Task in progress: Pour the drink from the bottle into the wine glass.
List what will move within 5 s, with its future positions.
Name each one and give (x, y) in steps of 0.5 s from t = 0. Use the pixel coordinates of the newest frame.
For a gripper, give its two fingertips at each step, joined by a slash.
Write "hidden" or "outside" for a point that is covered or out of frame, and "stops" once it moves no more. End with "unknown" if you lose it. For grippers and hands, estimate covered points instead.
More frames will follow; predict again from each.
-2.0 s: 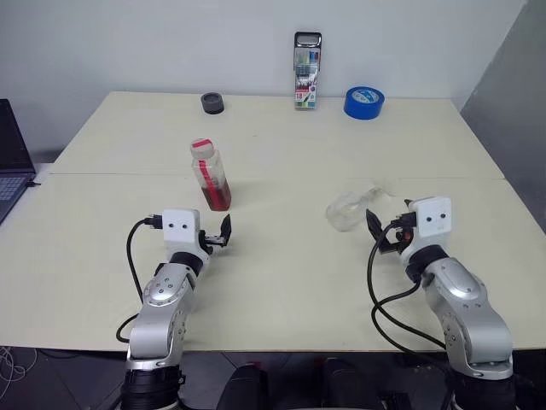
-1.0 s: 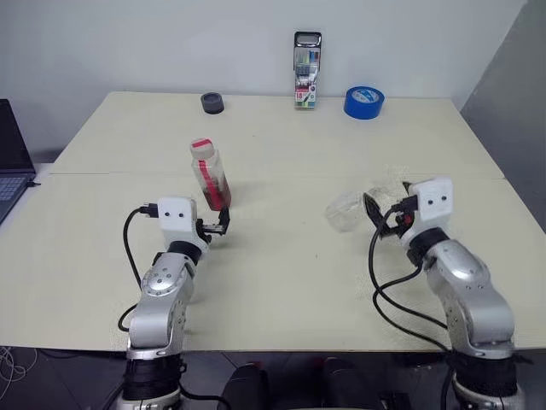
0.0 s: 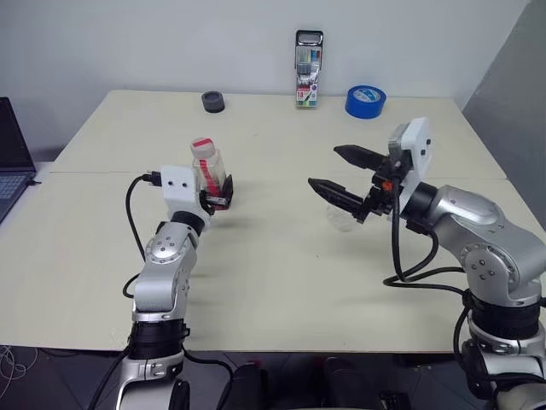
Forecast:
clear drink bottle with red tape: (211, 176) (211, 176) (211, 176) (213, 176) (243, 172) (273, 180) (303, 189) (303, 189) (306, 185) (309, 186) (304, 206)
bottle cap with red stripe: (202, 148) (202, 148) (202, 148) (204, 147) (237, 137) (271, 145) (305, 153) (306, 152) (309, 147) (311, 147) (305, 163)
left gripper: (183, 173)/(230, 174) (186, 163)/(232, 164) (187, 157)/(229, 158) (199, 157)/(223, 158) (230, 149)/(256, 156) (269, 157)/(290, 169) (308, 165)/(323, 182) (308, 165)/(323, 182) (310, 161)/(325, 179) (314, 162)/(328, 181) (317, 182)/(325, 206)
right gripper: (308, 179)/(334, 149) (304, 177)/(331, 146) (305, 175)/(331, 144) (304, 174)/(330, 143) (294, 159)/(322, 128) (293, 149)/(313, 129) (293, 140)/(304, 131) (291, 146)/(304, 133) (284, 154)/(309, 130) (286, 154)/(302, 135) (280, 179)/(287, 152)

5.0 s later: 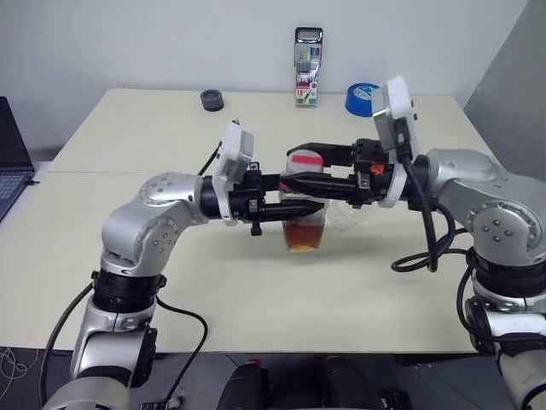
clear drink bottle with red tape: (304, 206) (306, 202) (305, 193) (305, 192) (314, 200) (305, 189) (306, 190) (309, 194) (317, 195) stops
bottle cap with red stripe: (305, 163) (309, 158) (309, 155) (310, 151) (317, 154) (308, 150) (309, 151) (310, 150) (318, 153) (322, 149) (320, 149)
left gripper: (317, 182)/(325, 206) (319, 177)/(328, 199) (314, 171)/(326, 191) (315, 170)/(328, 190) (327, 177)/(335, 201) (314, 168)/(326, 189) (315, 169)/(327, 190) (319, 172)/(329, 194) (326, 173)/(337, 196) (327, 170)/(339, 192) (326, 169)/(338, 190)
right gripper: (280, 179)/(287, 152) (288, 171)/(313, 127) (282, 153)/(314, 124) (284, 152)/(299, 132) (290, 162)/(303, 120) (293, 158)/(325, 124) (293, 156)/(309, 137) (299, 159)/(303, 135) (297, 158)/(322, 120) (290, 153)/(322, 116) (299, 155)/(315, 132)

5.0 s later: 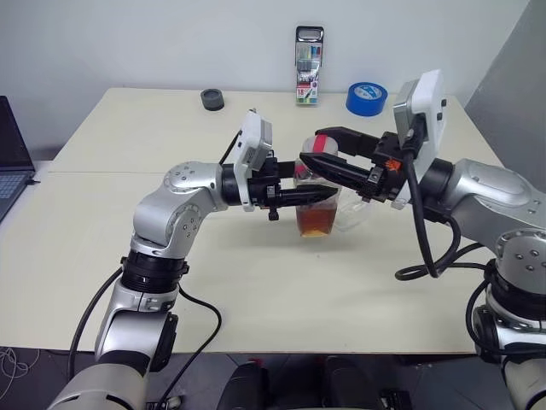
bottle cap with red stripe: (320, 149) (314, 138) (317, 145) (311, 140) (316, 143) (313, 143) (312, 143) (312, 143) (313, 143) (325, 132) (381, 119)
right gripper: (299, 155)/(315, 132) (294, 148)/(302, 122) (299, 165)/(310, 117) (304, 160)/(327, 119) (288, 152)/(316, 112) (305, 153)/(331, 114) (300, 153)/(326, 117) (296, 155)/(322, 119) (286, 163)/(312, 124) (305, 137)/(319, 117) (360, 120)/(382, 104)

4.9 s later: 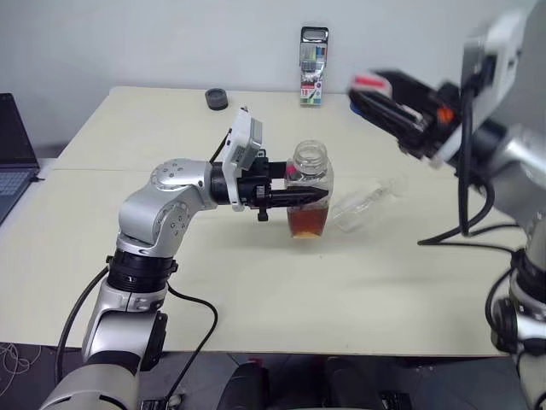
clear drink bottle with red tape: (309, 190) (312, 190) (312, 190) (275, 155) (224, 159) (216, 167) (215, 170) (215, 171) (208, 173) stops
bottle cap with red stripe: (371, 87) (422, 245) (424, 247) (424, 247) (424, 247) (424, 247) (424, 247) hidden (424, 247) stops
left gripper: (319, 170)/(329, 193) (322, 171)/(333, 193) (322, 171)/(333, 193) (273, 137)/(294, 148) (214, 143)/(237, 147) (202, 149)/(227, 151) (192, 161)/(234, 164) (198, 203)/(243, 212) (260, 207)/(286, 235) (274, 206)/(295, 239) (275, 206)/(296, 238)
right gripper: (349, 92)/(371, 73) (404, 231)/(424, 228) (399, 214)/(440, 209) (356, 180)/(386, 144) (335, 172)/(361, 135) (331, 170)/(357, 135) (331, 172)/(357, 138) (353, 215)/(380, 184) (385, 210)/(397, 176) (383, 205)/(385, 179) (371, 196)/(371, 181)

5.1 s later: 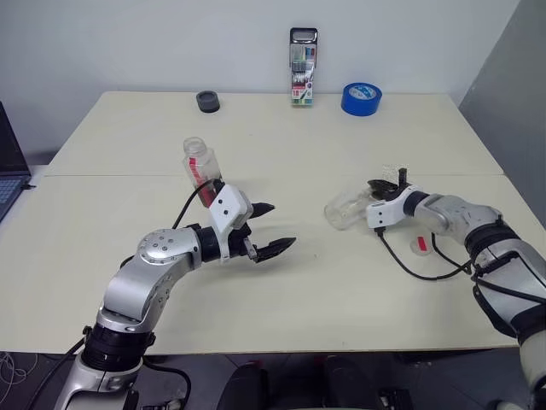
clear drink bottle with red tape: (206, 173) (206, 173) (206, 173) (206, 173) (206, 173) (206, 173) (207, 173) (209, 173) (210, 173) (210, 172) (218, 158)
clear wine glass: (360, 204) (340, 158) (324, 157) (313, 169) stops
left gripper: (275, 206)/(296, 238) (240, 225)/(268, 252) (217, 237)/(251, 259) (225, 241)/(257, 262) (221, 234)/(254, 253) (191, 209)/(229, 220) (176, 193)/(214, 202) (186, 181)/(221, 192) (193, 172)/(225, 184) (205, 169)/(227, 177) (212, 156)/(232, 165)
right gripper: (369, 195)/(368, 182) (336, 169)/(342, 162) (313, 179)/(323, 176) (302, 189)/(314, 184) (300, 197)/(326, 183) (329, 214)/(355, 192) (321, 228)/(342, 195) (313, 228)/(334, 191) (305, 225)/(327, 187) (303, 214)/(327, 176) (315, 194)/(346, 162)

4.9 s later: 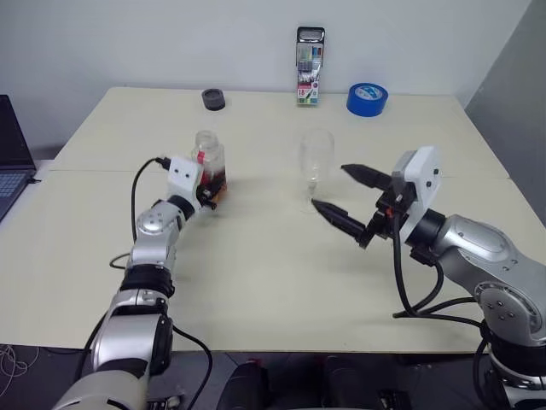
clear drink bottle with red tape: (211, 167) (245, 122) (258, 116) (263, 109) (265, 106) (267, 102) (270, 100) (270, 97) (255, 104) (231, 117) (206, 130)
left gripper: (205, 166)/(225, 173) (239, 120)/(258, 133) (245, 102)/(253, 126) (247, 93)/(249, 120) (252, 88)/(250, 114) (256, 83)/(250, 109) (260, 79)/(251, 104) (260, 76)/(250, 101) (245, 88)/(243, 108) (221, 110)/(233, 121) (198, 132)/(222, 135)
right gripper: (311, 200)/(341, 167) (328, 169)/(363, 145) (326, 179)/(359, 154) (337, 181)/(372, 152) (338, 181)/(374, 153) (339, 182)/(375, 154) (339, 182)/(375, 155) (339, 183)/(375, 155) (337, 193)/(371, 164) (332, 209)/(365, 177) (327, 226)/(358, 191)

